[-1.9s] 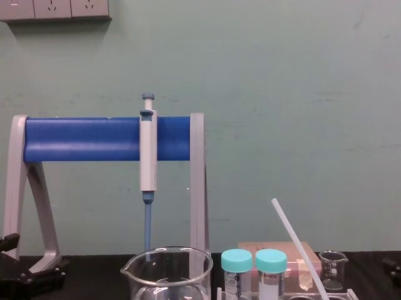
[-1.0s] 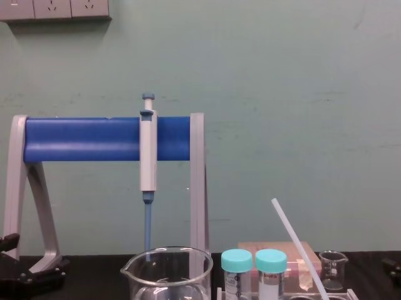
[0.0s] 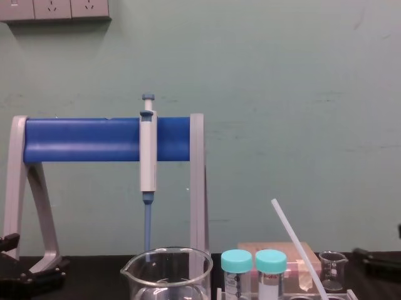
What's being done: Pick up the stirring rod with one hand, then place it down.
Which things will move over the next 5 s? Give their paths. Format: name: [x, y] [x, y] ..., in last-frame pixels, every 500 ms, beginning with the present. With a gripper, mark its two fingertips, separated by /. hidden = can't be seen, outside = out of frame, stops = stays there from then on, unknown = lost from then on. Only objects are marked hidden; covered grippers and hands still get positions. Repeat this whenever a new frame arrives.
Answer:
white stirring rod: [316, 280] [316, 280] [316, 280] [316, 280] [316, 280] [318, 280] [320, 279] [323, 269] [325, 253] [330, 220] [346, 141]
right black gripper: [355, 256]/[400, 232] [320, 235]/[363, 216] [284, 227]/[327, 212] [270, 232]/[312, 218] [268, 233]/[308, 220] [275, 231]/[303, 222] [286, 228]/[296, 224] [291, 216]/[301, 213] [299, 198]/[308, 195] [308, 163]/[318, 162] [331, 86]/[341, 86]

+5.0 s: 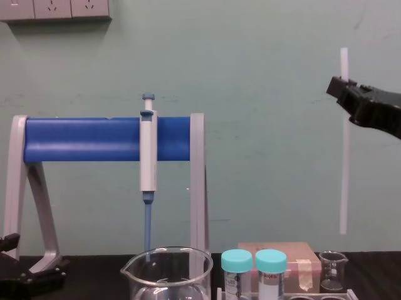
white stirring rod: [346, 141] [349, 141] [348, 146] [348, 148] [349, 147] [350, 146] [350, 148] [349, 150] [344, 166] [336, 197] [329, 215]
right black gripper: [331, 86]/[341, 86] [334, 86]/[344, 86] [332, 91]/[343, 91] [332, 92]/[343, 93] [333, 91]/[343, 92] [333, 90]/[343, 91] [333, 92]/[344, 92] [332, 94]/[342, 95] [324, 110]/[335, 111] [314, 141]/[325, 140] [307, 158]/[318, 156]

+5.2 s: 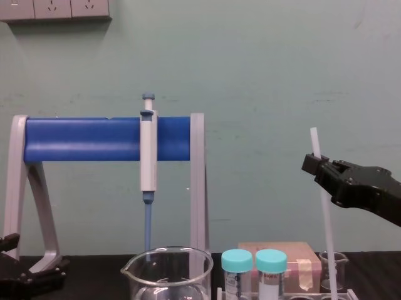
white stirring rod: [326, 220] [324, 234] [323, 255] [326, 271] [330, 272] [317, 272] [316, 280] stops
right black gripper: [305, 163]/[316, 161] [301, 177]/[312, 176] [300, 198]/[311, 196] [302, 215]/[312, 212] [303, 217]/[313, 214] [291, 217]/[315, 210] [284, 219]/[323, 208] [300, 201]/[345, 193] [334, 234]/[384, 228] [342, 260]/[392, 254] [341, 260]/[391, 253]

